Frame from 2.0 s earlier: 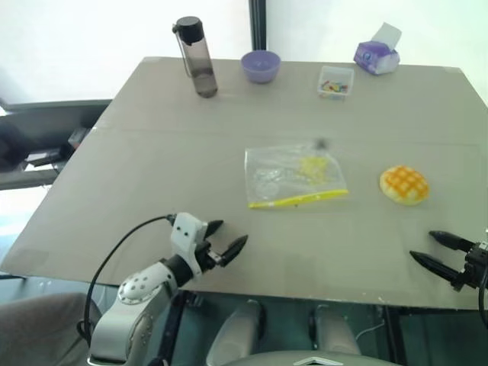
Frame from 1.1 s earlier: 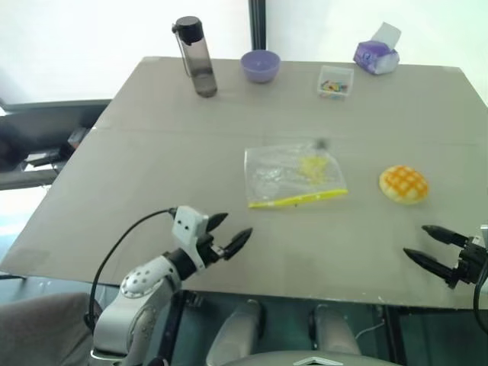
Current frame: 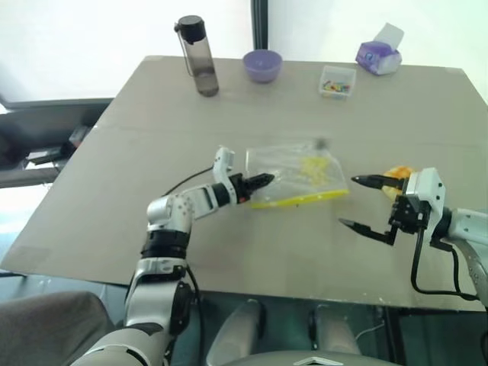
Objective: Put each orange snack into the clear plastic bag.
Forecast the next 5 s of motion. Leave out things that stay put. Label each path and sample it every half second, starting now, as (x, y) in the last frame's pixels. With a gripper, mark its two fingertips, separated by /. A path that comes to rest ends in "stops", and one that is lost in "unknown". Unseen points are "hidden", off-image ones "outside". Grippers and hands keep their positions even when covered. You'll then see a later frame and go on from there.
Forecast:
clear plastic bag with yellow zipper: (294, 175) (300, 172) (299, 179) (297, 170) (291, 161) (284, 151) (282, 150) (280, 149) (283, 149) (285, 148) (288, 150)
round orange bun: (404, 185) (402, 183) (397, 180) (397, 180) (396, 179) (394, 178) (393, 178) (392, 178) (390, 177) stops
left gripper: (271, 178)/(274, 176) (278, 177)/(280, 176) (289, 186)/(291, 185) (277, 175)/(279, 175) (276, 171)/(279, 173) (274, 167)/(278, 172) (269, 171)/(274, 176) (266, 174)/(271, 178) (269, 172)/(272, 175) (271, 171)/(274, 172) (269, 169)/(271, 171)
right gripper: (339, 220)/(351, 178) (337, 209)/(353, 176) (338, 185)/(341, 169) (338, 168)/(338, 161) (327, 158)/(330, 151) (316, 149)/(323, 140) (314, 148)/(320, 139) (312, 147)/(318, 138) (313, 144)/(318, 138) (314, 141)/(317, 138) (320, 150)/(327, 140)

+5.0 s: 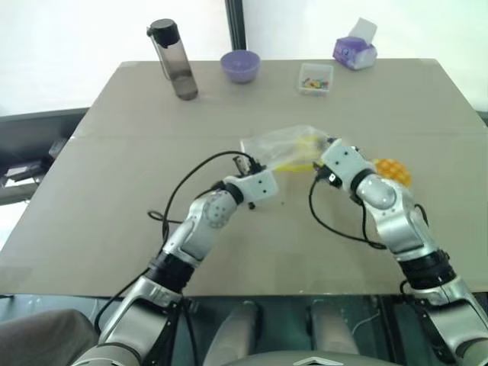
clear plastic bag with yellow zipper: (288, 150) (287, 149) (283, 147) (286, 148) (287, 148) (287, 148) (291, 151) (293, 157) (296, 157) (299, 155) (300, 153)
left gripper: (269, 169)/(271, 171) (268, 167)/(270, 169) (268, 165)/(271, 168) (268, 165)/(271, 167) (269, 164)/(271, 167) (269, 164)/(271, 166) (276, 170)/(278, 172) (280, 175)/(282, 177) (281, 173)/(283, 176) stops
right gripper: (320, 150)/(327, 140) (335, 159)/(339, 155) (311, 157)/(315, 153) (317, 153)/(321, 149) (318, 158)/(321, 154) (318, 163)/(322, 159) (311, 158)/(316, 153) (304, 170)/(320, 152) (320, 176)/(343, 157) (350, 178)/(378, 167) (376, 181)/(403, 176)

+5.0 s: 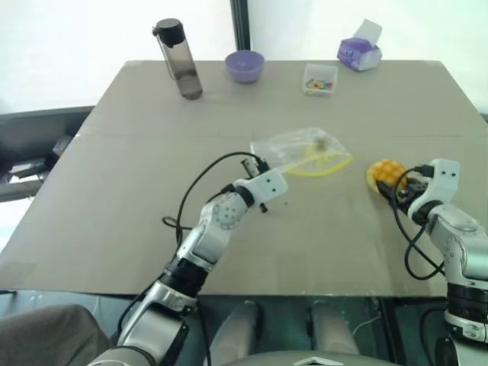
clear plastic bag with yellow zipper: (300, 153) (302, 152) (303, 150) (304, 149) (307, 150) (312, 156) (307, 164) (311, 163) (311, 163) (318, 159) (332, 153)
round orange bun: (388, 178) (366, 180) (344, 181) (336, 180) (335, 171) (321, 165) (315, 158) (318, 168) (317, 170) (323, 166) (335, 156)
left gripper: (281, 170)/(283, 172) (281, 169)/(284, 171) (282, 168)/(284, 170) (287, 170)/(289, 173) (296, 178)/(297, 181) (296, 179)/(297, 181) (302, 188)/(303, 190) (294, 181)/(295, 183) (291, 177)/(293, 179) (293, 169)/(295, 171) (296, 151)/(298, 154)
right gripper: (376, 181)/(403, 176) (361, 184)/(380, 179) (347, 187)/(356, 181) (338, 184)/(347, 178) (339, 175)/(346, 169) (325, 172)/(334, 165) (318, 166)/(326, 158) (331, 184)/(350, 165) (355, 190)/(368, 169) (356, 174)/(363, 160) (376, 148)/(383, 136)

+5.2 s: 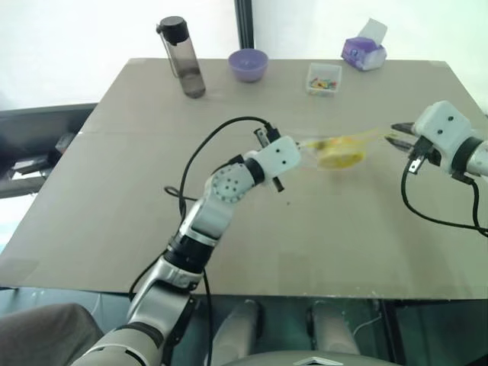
clear plastic bag with yellow zipper: (338, 151) (340, 159) (341, 164) (341, 166) (342, 167) (343, 167) (338, 164) (331, 160) (333, 163) stops
round orange bun: (340, 153) (335, 159) (335, 163) (335, 165) (337, 167) (339, 169) (334, 166) (327, 161) (330, 164) stops
left gripper: (297, 144)/(299, 146) (300, 147)/(301, 149) (304, 150)/(305, 153) (306, 153)/(307, 155) (305, 153)/(305, 155) (303, 153)/(304, 155) (295, 153)/(296, 155) (289, 153)/(290, 155) (298, 155)/(299, 158) stops
right gripper: (384, 137)/(391, 127) (355, 159)/(364, 133) (325, 166)/(331, 137) (312, 169)/(315, 142) (316, 165)/(318, 148) (319, 162)/(321, 154) (338, 160)/(339, 155) (356, 156)/(358, 150) (337, 162)/(341, 146) (319, 173)/(323, 147) (318, 175)/(322, 150)

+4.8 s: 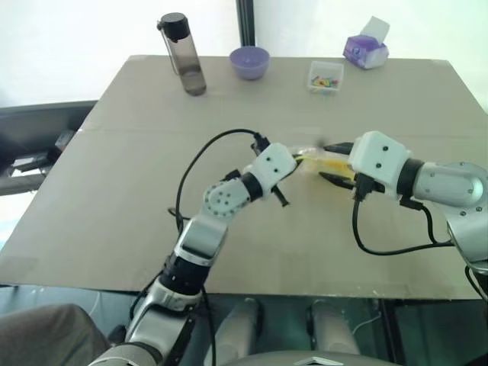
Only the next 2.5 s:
left gripper: (301, 156)/(303, 159) (300, 159)/(302, 163) (299, 160)/(301, 163) (298, 159)/(300, 162) (295, 155)/(295, 161) (294, 153)/(293, 160)
right gripper: (319, 173)/(323, 148) (317, 177)/(321, 153) (312, 171)/(316, 155) (311, 162)/(313, 157) (338, 165)/(339, 161) (368, 167)/(370, 162)

